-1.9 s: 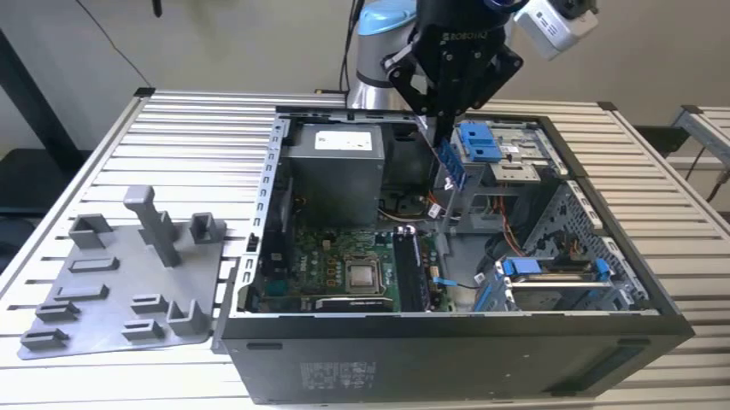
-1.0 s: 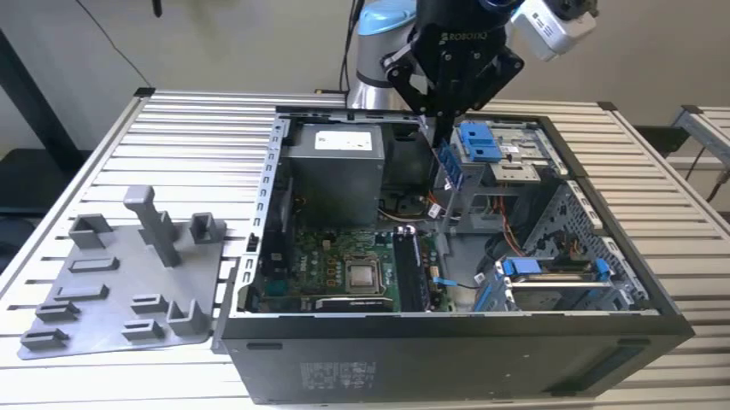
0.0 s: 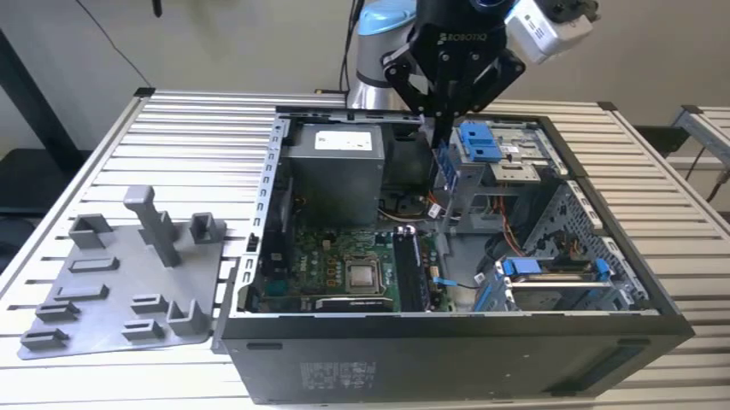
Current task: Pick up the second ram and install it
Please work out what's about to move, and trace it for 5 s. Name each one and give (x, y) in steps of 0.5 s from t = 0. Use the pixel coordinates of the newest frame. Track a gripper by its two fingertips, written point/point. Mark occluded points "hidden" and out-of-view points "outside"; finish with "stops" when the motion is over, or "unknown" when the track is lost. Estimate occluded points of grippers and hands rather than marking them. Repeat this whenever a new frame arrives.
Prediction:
blue RAM stick: (445, 165) (443, 166) (442, 167) (440, 168) (439, 169) (439, 172) (439, 174) (439, 177) (440, 180) stops
gripper: (439, 143)/(435, 143) (439, 143)/(435, 143) (439, 143)/(435, 143) (439, 144)/(435, 144) (438, 144)/(434, 144) (438, 145)/(434, 145) (438, 147)/(434, 147) (437, 152)/(434, 152) (437, 156)/(433, 156) stops

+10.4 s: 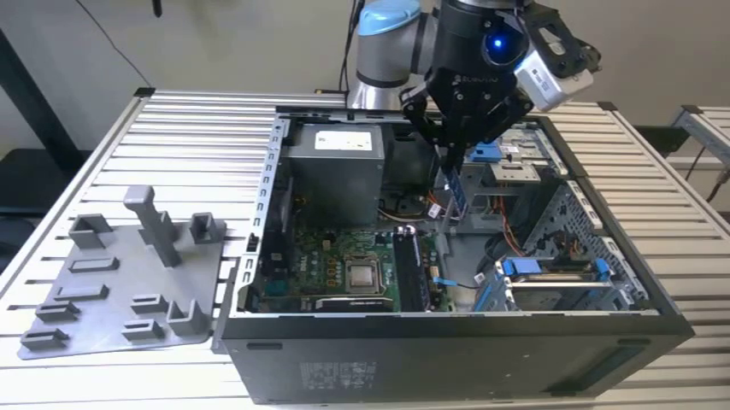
blue RAM stick: (455, 191) (455, 192) (454, 194) (452, 198) (450, 202) (449, 205) (448, 207) (447, 209) stops
gripper: (451, 168)/(448, 169) (452, 169)/(448, 169) (452, 169)/(448, 170) (451, 173)/(448, 173) (448, 179)/(444, 179) (444, 185)/(441, 185) stops

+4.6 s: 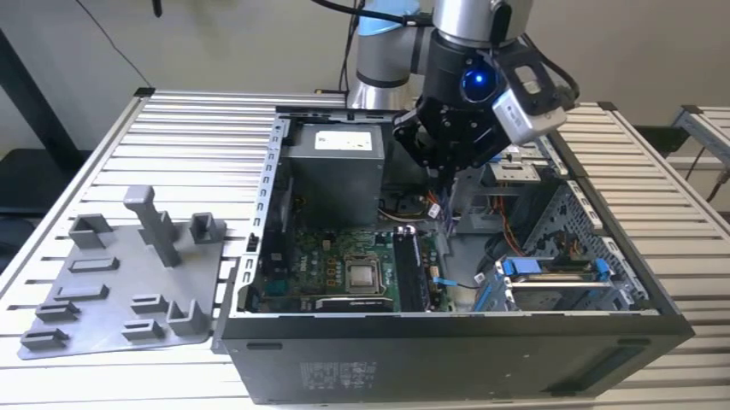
blue RAM stick: (446, 213) (445, 214) (445, 214) (445, 214) (445, 215) (444, 216) (439, 220) (433, 226) (430, 231) (428, 236) (427, 240)
gripper: (443, 189)/(440, 189) (443, 189)/(439, 189) (443, 190)/(439, 190) (443, 190)/(439, 190) (443, 190)/(439, 190) (442, 191)/(439, 191) (440, 196)/(436, 196) (430, 201)/(426, 201) (428, 205)/(425, 205) (427, 211)/(423, 211) (425, 214)/(422, 214)

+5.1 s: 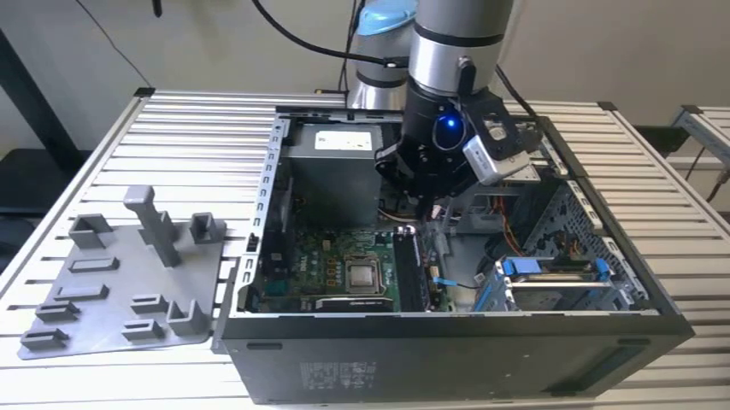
blue RAM stick: (427, 240) (424, 245) (421, 249) (419, 253) (418, 256) (415, 259) (413, 263) (411, 266) (410, 269) stops
gripper: (424, 215)/(421, 215) (422, 219)/(418, 219) (420, 224)/(417, 224) (419, 228)/(416, 228) (418, 232)/(415, 232) (417, 236)/(414, 236) (412, 240)/(409, 240) (410, 244)/(406, 244) (411, 251)/(408, 251) (411, 256)/(408, 256) (410, 258)/(407, 258)

